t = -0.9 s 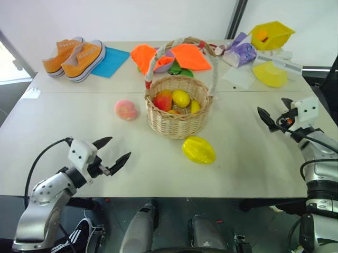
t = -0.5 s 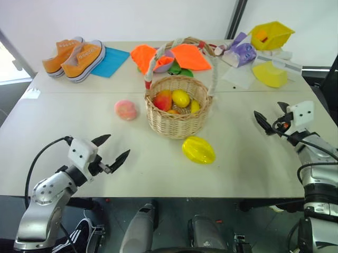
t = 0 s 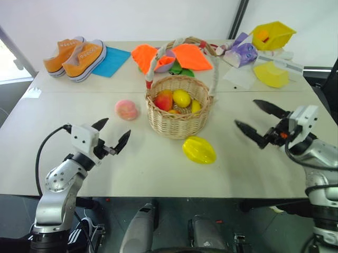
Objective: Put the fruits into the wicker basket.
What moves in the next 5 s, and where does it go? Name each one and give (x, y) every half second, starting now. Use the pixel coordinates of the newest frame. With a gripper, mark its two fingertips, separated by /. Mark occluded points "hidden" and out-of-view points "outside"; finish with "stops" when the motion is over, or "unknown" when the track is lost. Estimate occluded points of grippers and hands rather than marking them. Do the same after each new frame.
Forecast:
pink peach: (126, 110) (126, 110) (138, 105) (157, 96) (177, 88) (186, 91) (189, 99) (189, 103) (184, 103) stops
yellow starfruit: (199, 150) (199, 150) (199, 150) (199, 150) (199, 150) (200, 149) (203, 149) (205, 139) (202, 98) (183, 98) (165, 98)
left gripper: (109, 118)/(130, 130) (108, 101)/(130, 107) (125, 95)/(147, 100) (146, 88)/(168, 94) (168, 82)/(190, 88) (165, 97)/(184, 110) (147, 125)/(160, 148) (135, 139)/(145, 168) (126, 124)/(141, 149) (129, 121)/(145, 144) (132, 117)/(149, 140)
right gripper: (234, 120)/(253, 100) (207, 139)/(217, 109) (204, 141)/(213, 111) (209, 138)/(219, 110) (213, 136)/(225, 110) (209, 144)/(219, 117) (201, 154)/(208, 128) (196, 152)/(204, 129) (191, 115)/(208, 86) (198, 101)/(218, 77) (206, 87)/(228, 68)

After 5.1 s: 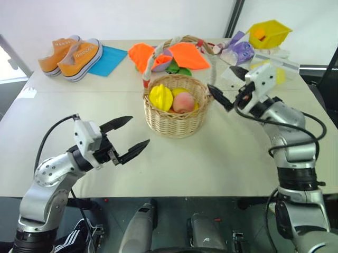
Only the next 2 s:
pink peach: (184, 103) (184, 103) (246, 104) (276, 111) hidden
yellow starfruit: (161, 98) (161, 98) (227, 96) (258, 101) (266, 101)
wicker basket: (178, 100) (178, 100) (245, 98) (270, 105) (277, 106)
left gripper: (133, 116)/(150, 139) (132, 116)/(149, 138) (147, 112)/(163, 135) (163, 111)/(178, 134) (154, 112)/(170, 133)
right gripper: (207, 84)/(230, 66) (203, 76)/(213, 73) (282, 80)/(292, 78) (312, 85)/(328, 64) (251, 86)/(289, 67)

